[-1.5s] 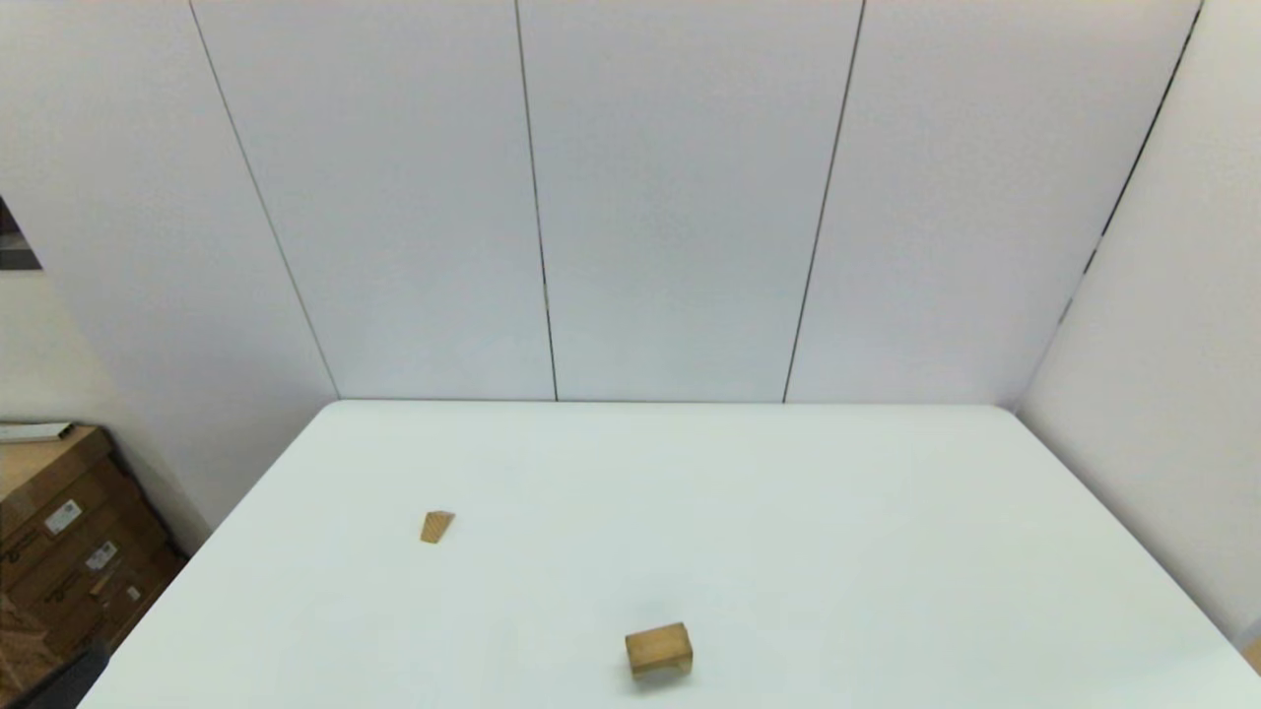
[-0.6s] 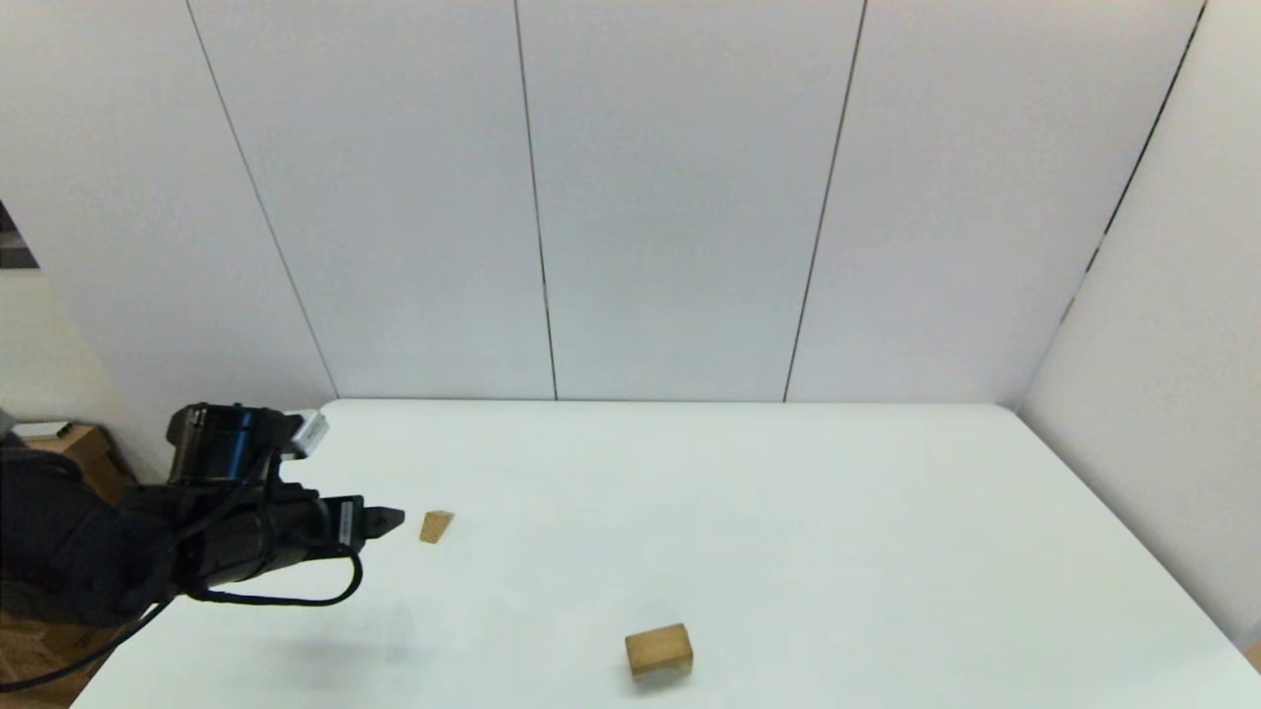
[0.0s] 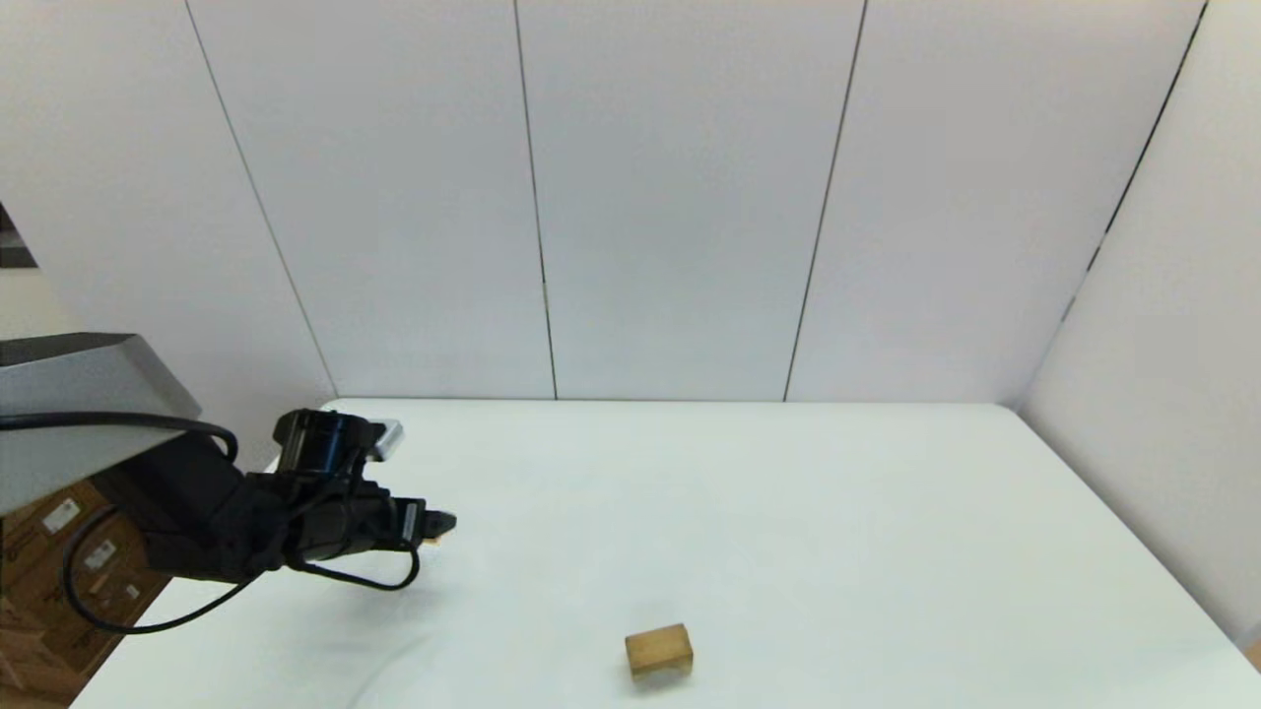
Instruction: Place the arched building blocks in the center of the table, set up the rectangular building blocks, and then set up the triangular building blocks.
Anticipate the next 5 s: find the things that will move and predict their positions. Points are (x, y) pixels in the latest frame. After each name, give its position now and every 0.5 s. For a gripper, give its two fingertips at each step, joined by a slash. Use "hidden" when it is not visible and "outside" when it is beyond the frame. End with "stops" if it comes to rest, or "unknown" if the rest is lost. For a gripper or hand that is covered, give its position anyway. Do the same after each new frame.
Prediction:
triangular wooden block: (435, 526) hidden hidden hidden hidden hidden (451, 475) (529, 491) (618, 544) (641, 615) (655, 630)
robot's left gripper: (376, 516)/(447, 520) (393, 532)/(461, 538) (398, 520)/(465, 526) (401, 523)/(467, 529) (400, 520)/(465, 527) (422, 524)/(442, 526) (425, 507)/(438, 508) (512, 462)/(525, 468) (620, 546)/(632, 562) (630, 603)/(639, 624) (638, 610)/(646, 631)

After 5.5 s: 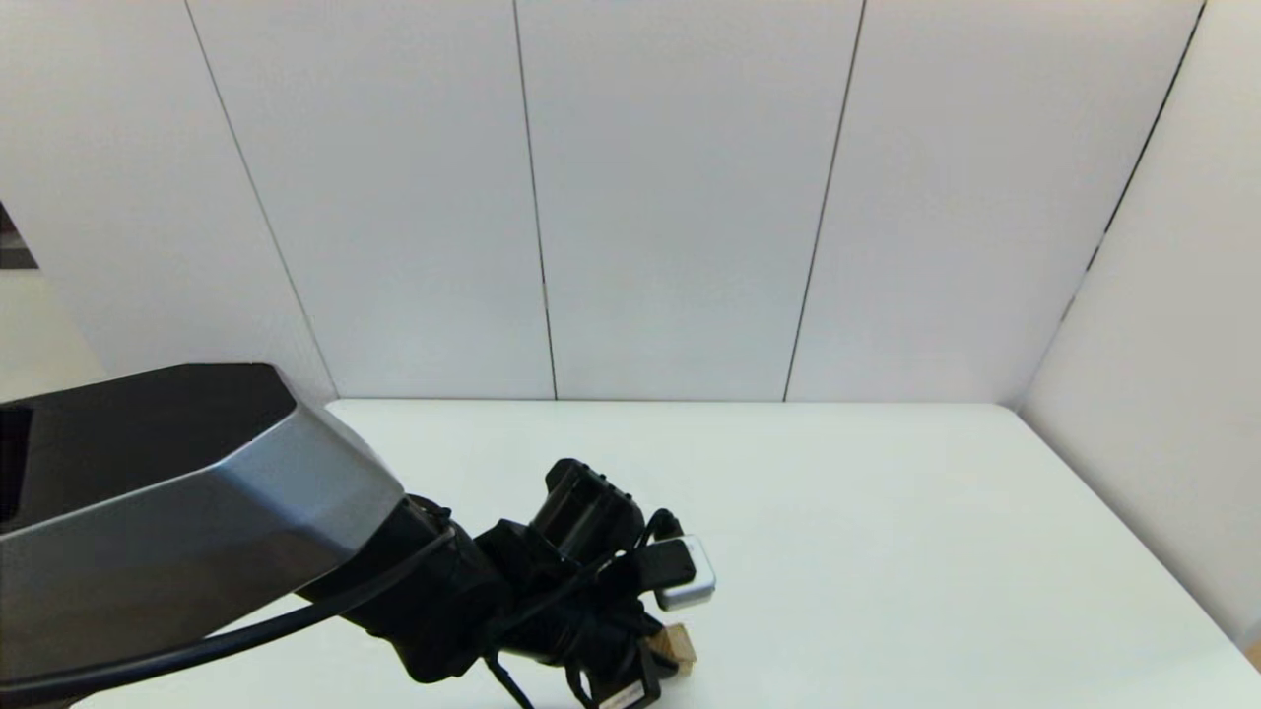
robot's left gripper: (660, 633)/(668, 655) (657, 639)/(664, 660) (649, 636)/(657, 656) (648, 630)/(656, 650) (649, 625)/(657, 644) (646, 622)/(656, 648) (645, 586)/(672, 654) (647, 547)/(690, 627) (615, 427)/(686, 507) (384, 298)/(497, 377) outside

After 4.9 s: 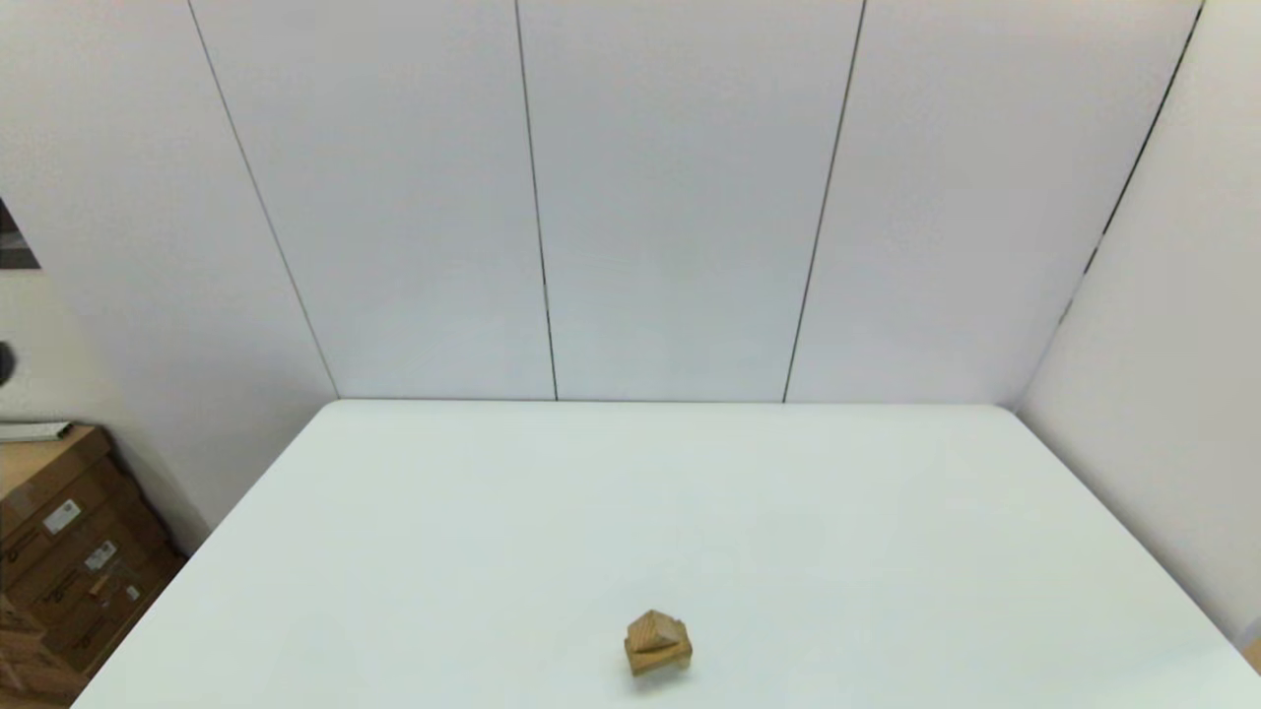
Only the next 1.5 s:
robot's left gripper: outside/(65, 334) outside outside outside

